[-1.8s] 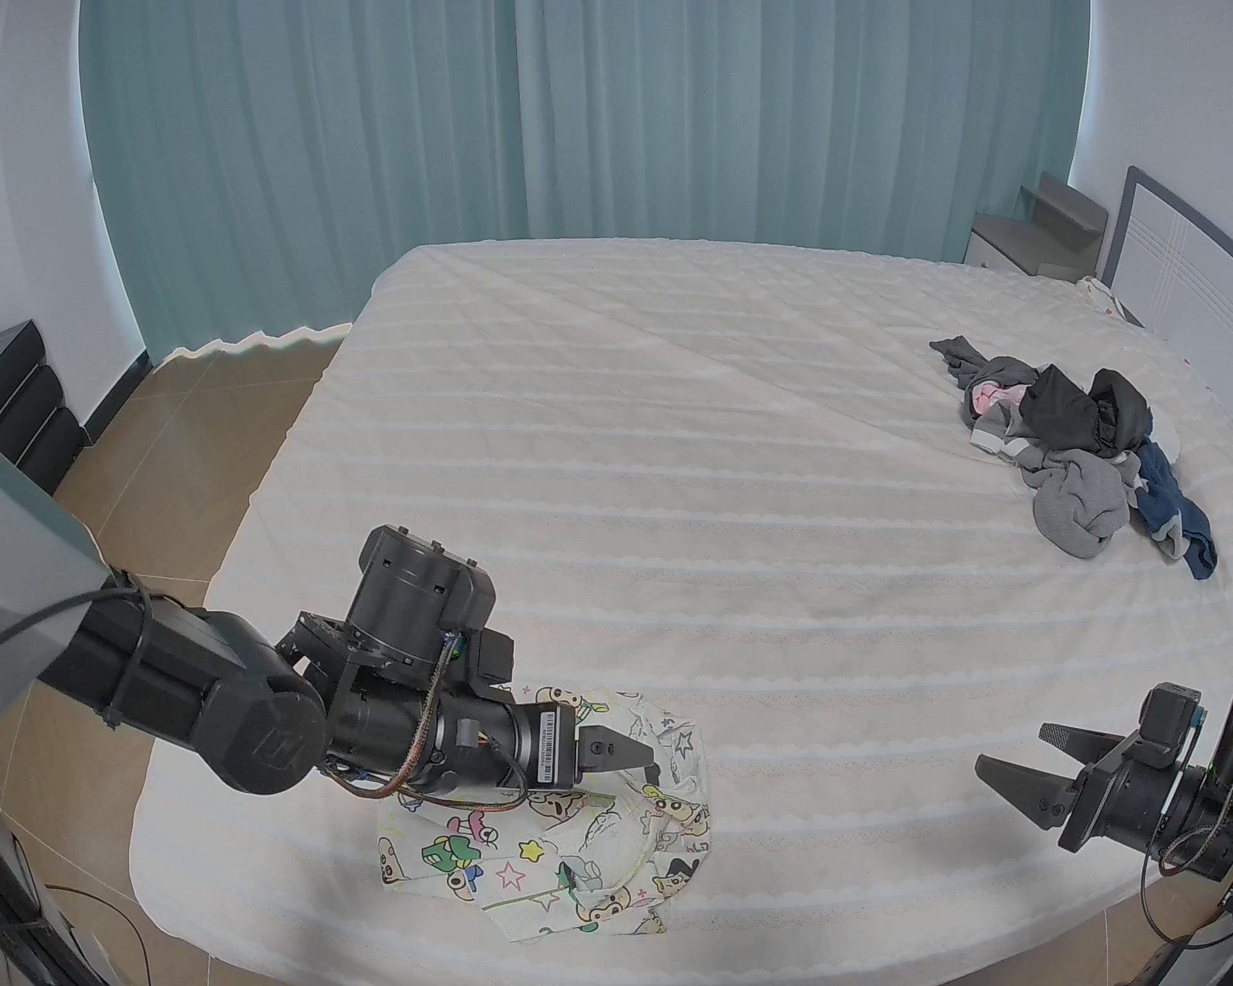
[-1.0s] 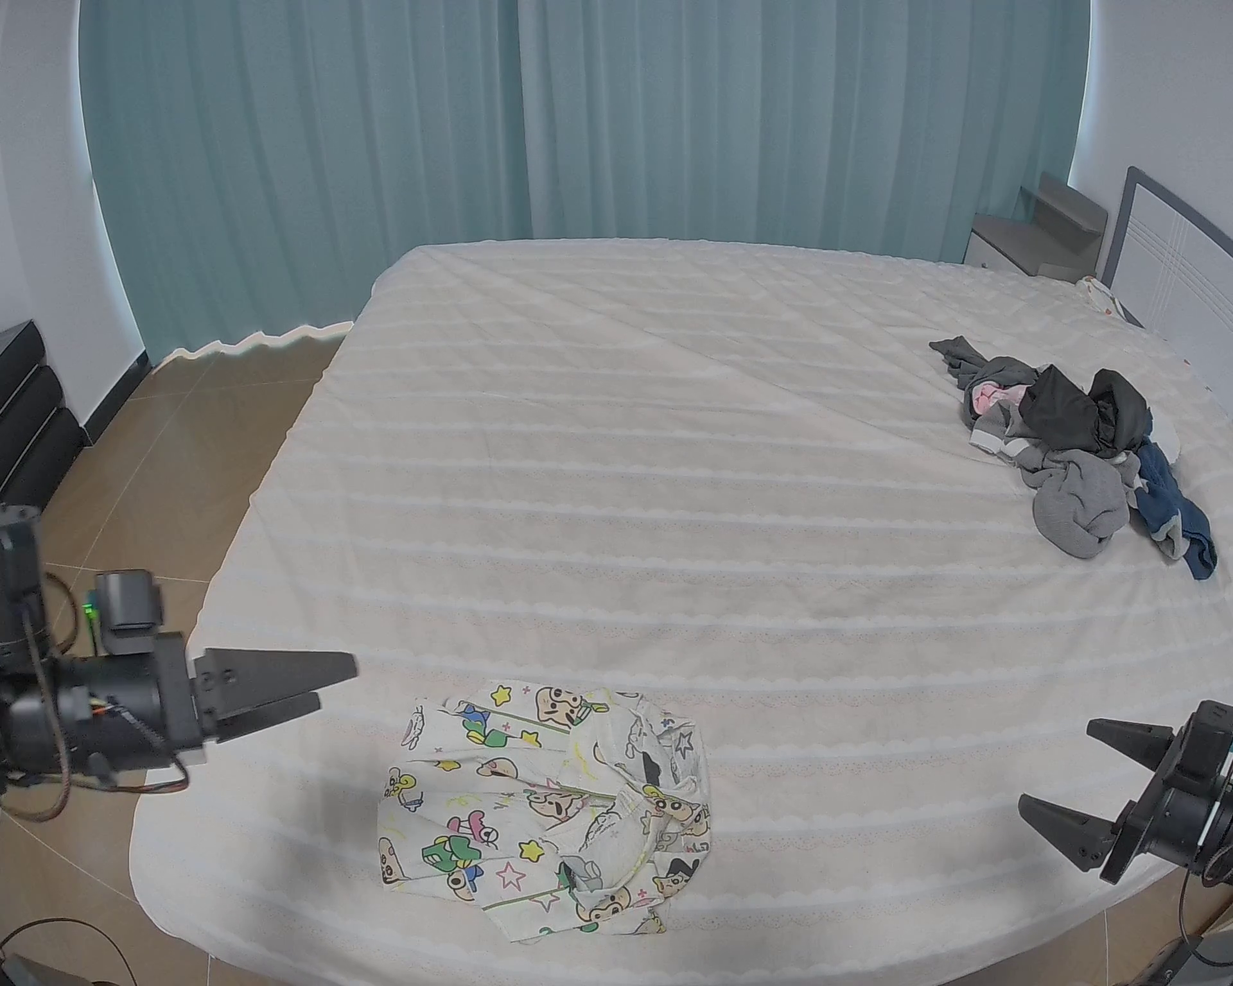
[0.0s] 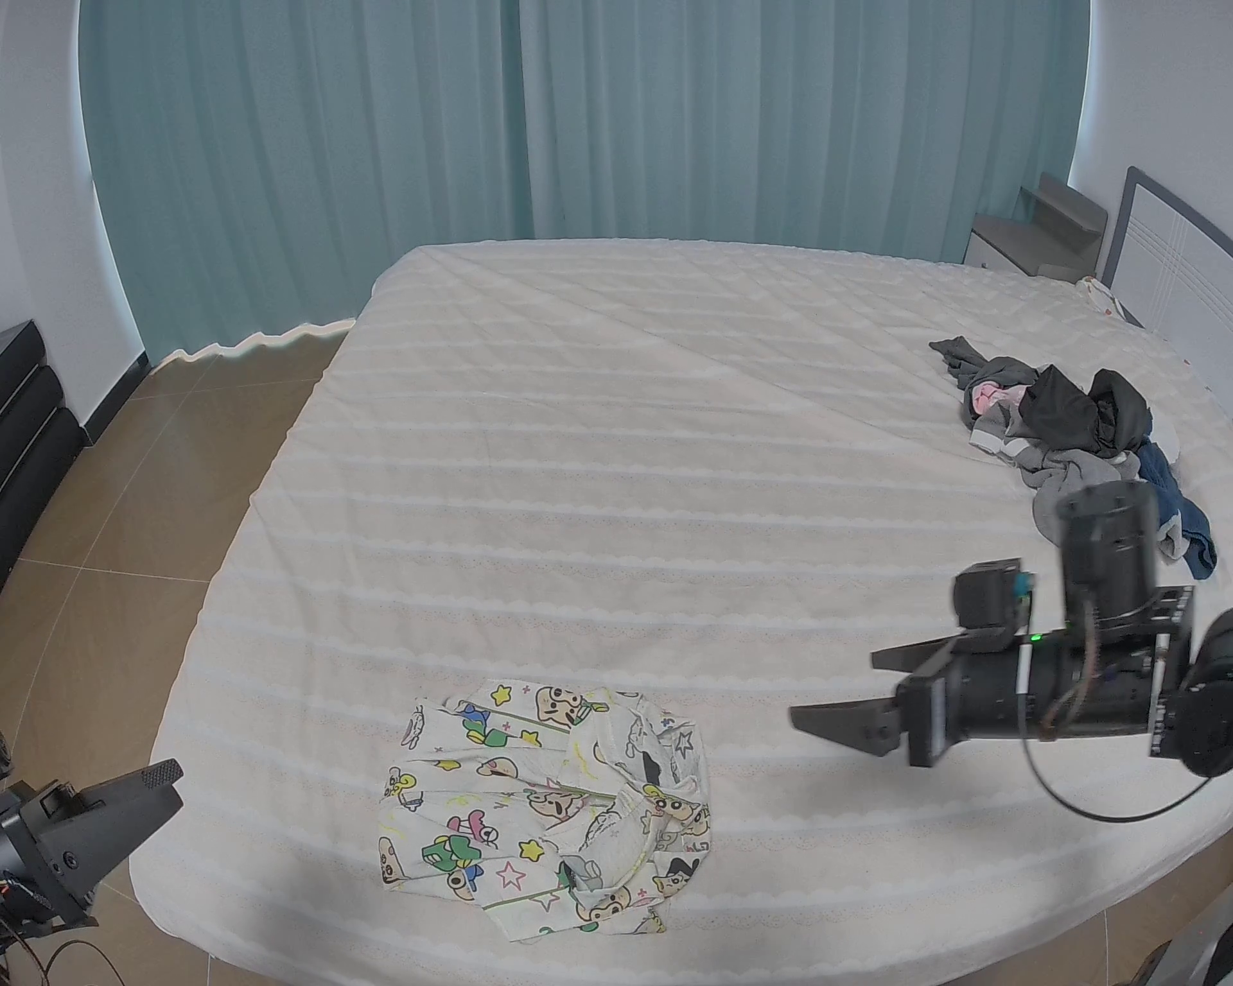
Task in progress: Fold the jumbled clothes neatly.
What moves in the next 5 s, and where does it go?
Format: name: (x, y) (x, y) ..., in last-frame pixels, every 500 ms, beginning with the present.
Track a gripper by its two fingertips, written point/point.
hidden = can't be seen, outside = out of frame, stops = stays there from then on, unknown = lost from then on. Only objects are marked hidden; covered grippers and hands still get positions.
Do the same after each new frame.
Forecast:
robot's left gripper: (170, 771)/(163, 804) (178, 773)/(175, 796) (183, 775)/(179, 793) stops
robot's right gripper: (793, 699)/(873, 648) (595, 770)/(689, 719) (574, 791)/(663, 740) (627, 767)/(644, 756) (692, 755)/(697, 753) (731, 742)/(735, 740) (691, 738)/(779, 716) (594, 778)/(683, 736) (559, 822)/(641, 770) (570, 833)/(611, 805) (626, 819)/(631, 816)

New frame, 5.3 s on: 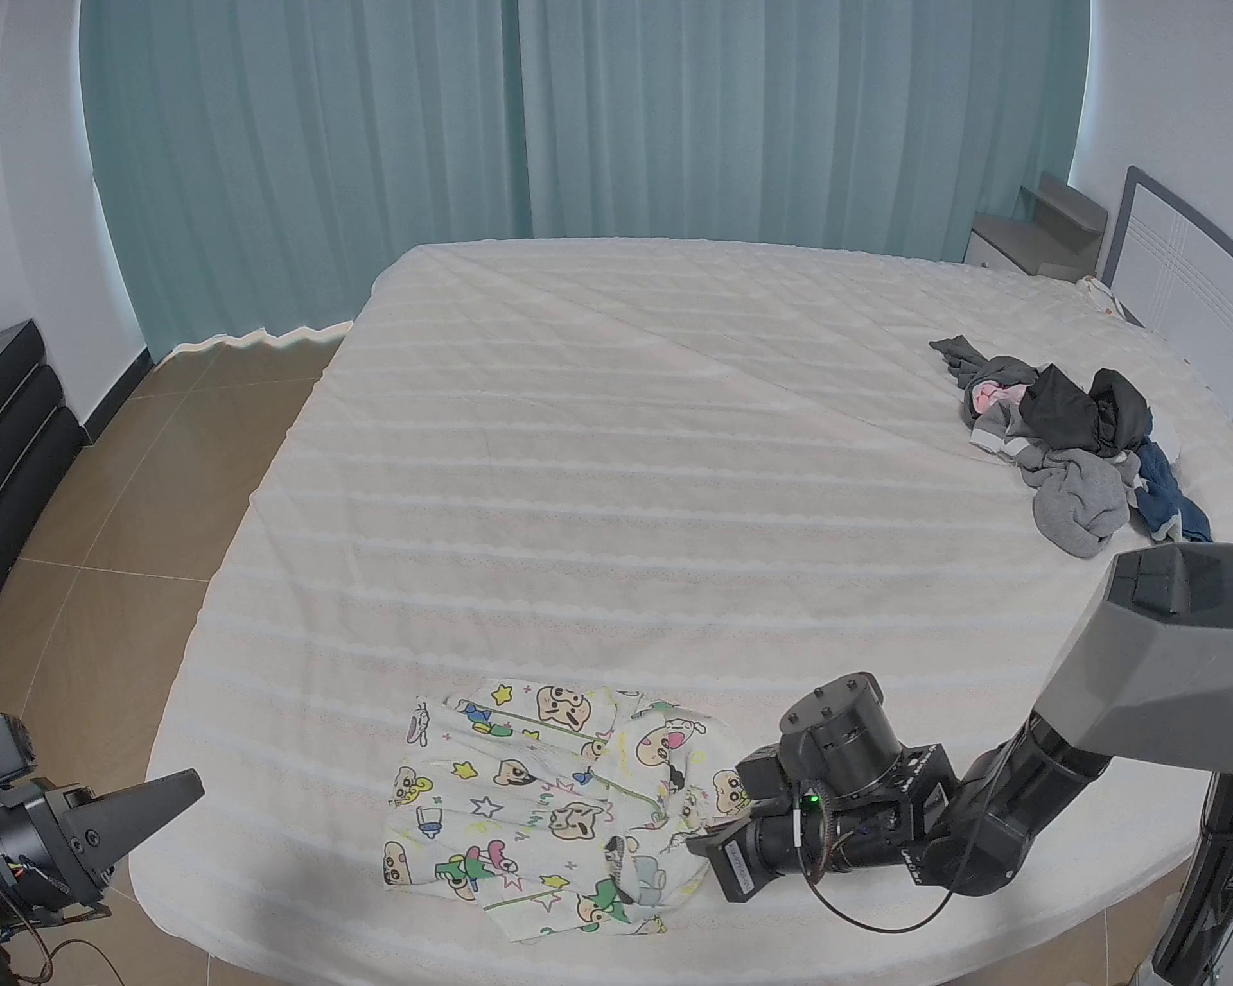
white cartoon-print garment: (562, 811) (569, 811) (576, 812) (582, 813) stops
robot's left gripper: (190, 779)/(187, 792) (190, 780)/(187, 793) (191, 781)/(189, 793) (197, 787)/(195, 798) (199, 787)/(197, 797) (200, 787)/(197, 797) (201, 790)/(199, 799) (203, 791)/(200, 799) (207, 794)/(204, 804) (207, 794)/(204, 803) (217, 796)/(219, 802)
robot's right gripper: (684, 831)/(689, 828) (722, 838)/(727, 835) (672, 820)/(758, 773) (592, 764)/(685, 719) (624, 765)/(712, 713) (707, 738)/(796, 693) (749, 720)/(842, 689) (707, 783)/(804, 758) (701, 845)/(798, 810) (758, 854)/(852, 816) (814, 795)/(913, 765)

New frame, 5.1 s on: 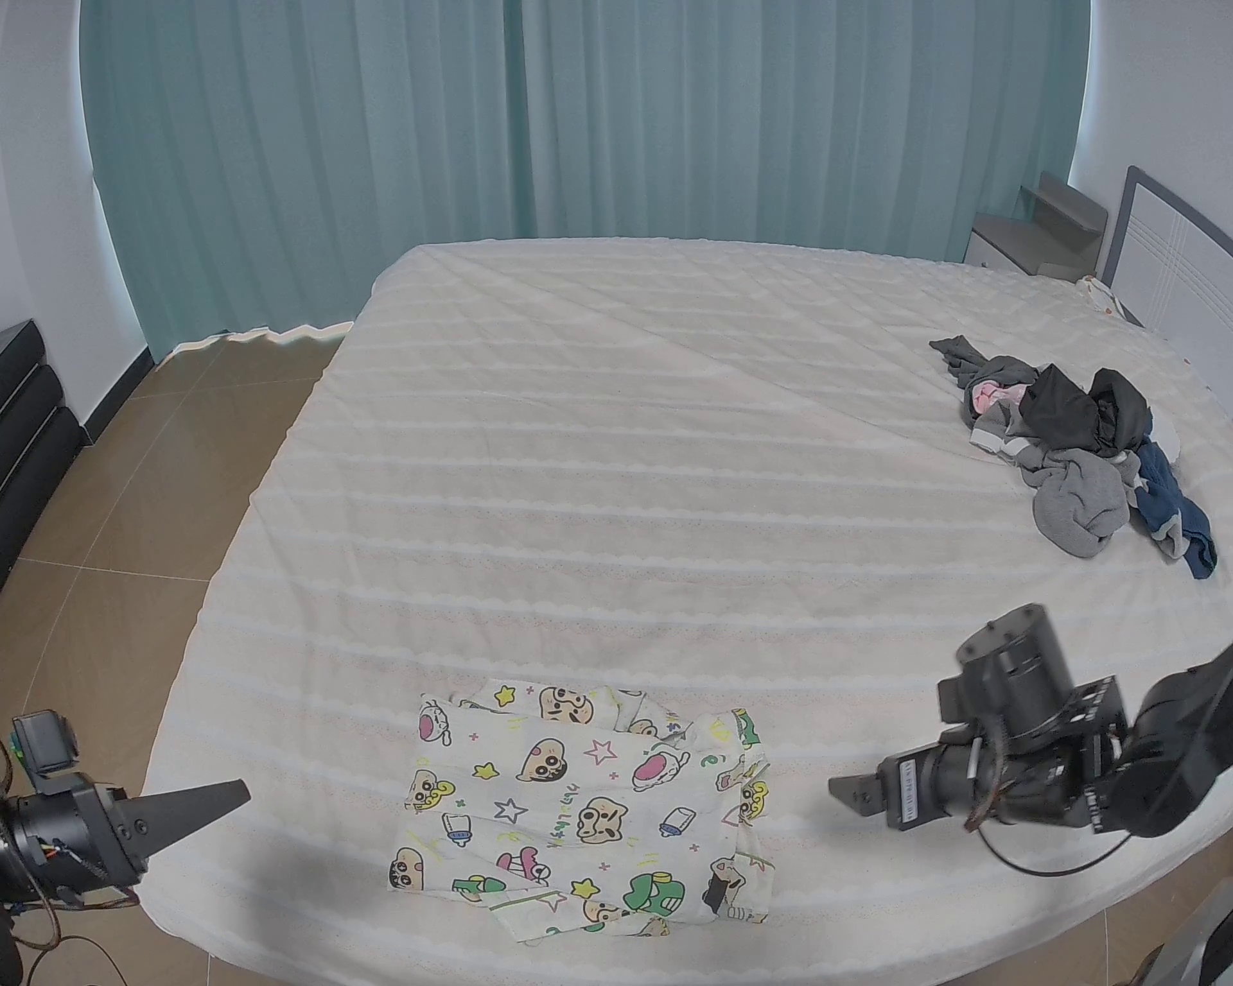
white cartoon-print garment: (588, 813) (588, 813) (588, 813) (587, 813) (569, 813) (472, 795) (351, 772) (324, 770) stops
robot's left gripper: (223, 791)/(234, 797) (300, 767)/(356, 757) (400, 769)/(470, 761) (430, 785)/(503, 784) (456, 800)/(463, 800) (343, 756)/(348, 755) (213, 730)/(217, 726) (176, 777)/(200, 733) (102, 729)/(110, 678) (126, 660)/(100, 623) (149, 814)/(22, 899)
robot's right gripper: (832, 771)/(931, 744) (1016, 668)/(1077, 658) (1123, 655)/(1153, 644) (1136, 651)/(1162, 640) (1140, 650)/(1165, 639) (1146, 647)/(1170, 636) (1152, 643)/(1174, 632) (1163, 640)/(1181, 629) (1183, 680)/(1200, 662) (1206, 763)/(1224, 705) (1224, 793)/outside

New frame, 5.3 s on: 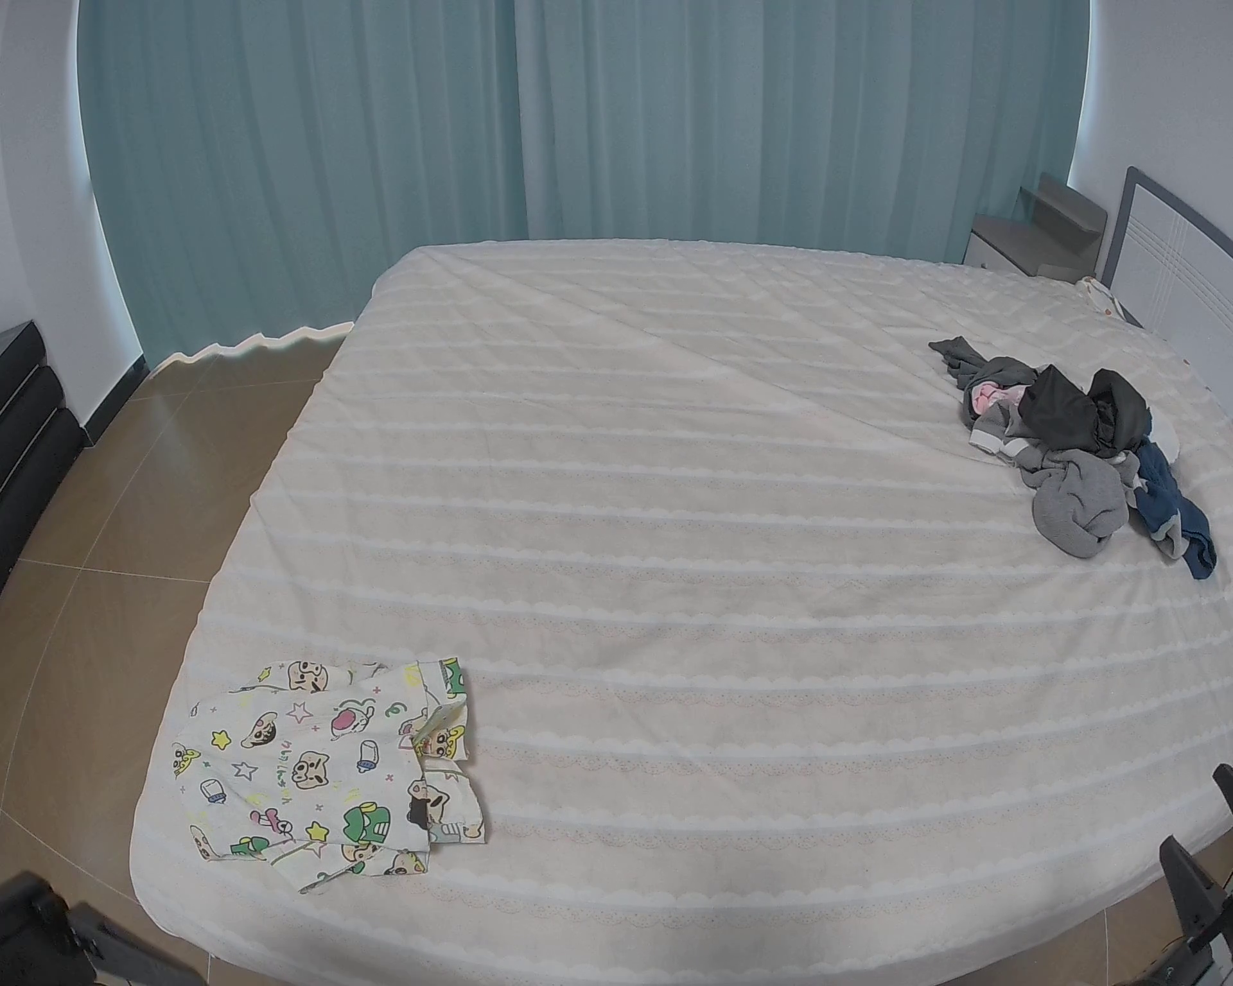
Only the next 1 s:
robot's left gripper: outside outside (106, 837)/(172, 930)
robot's right gripper: (1176, 827)/(1223, 760) (1150, 829)/(1216, 779) (1143, 845)/(1214, 785)

